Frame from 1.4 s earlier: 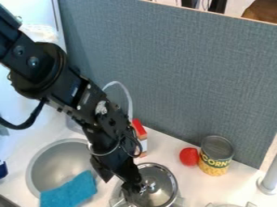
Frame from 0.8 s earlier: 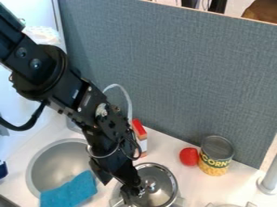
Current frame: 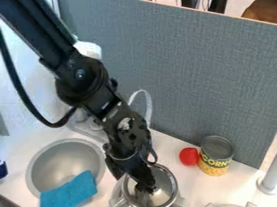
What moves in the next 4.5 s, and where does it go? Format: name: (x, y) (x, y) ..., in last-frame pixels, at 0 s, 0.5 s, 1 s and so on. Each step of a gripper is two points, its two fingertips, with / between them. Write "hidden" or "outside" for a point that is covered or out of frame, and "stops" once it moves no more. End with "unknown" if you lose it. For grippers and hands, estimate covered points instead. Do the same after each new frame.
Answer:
round steel pot lid: (150, 185) (150, 185) (150, 185) (150, 185) (148, 186) (146, 186) (167, 193) (195, 204) hidden hidden
stainless steel pot: (149, 189) (149, 189) (149, 189) (149, 189) (147, 189) (143, 189) stops
black robot gripper: (143, 198)/(125, 180) (149, 199)/(132, 181) (155, 197)/(138, 180) (162, 194)/(143, 179) (158, 191)/(145, 180) (152, 189)/(143, 182) (172, 197)/(164, 190) (201, 205)/(193, 204) outside outside

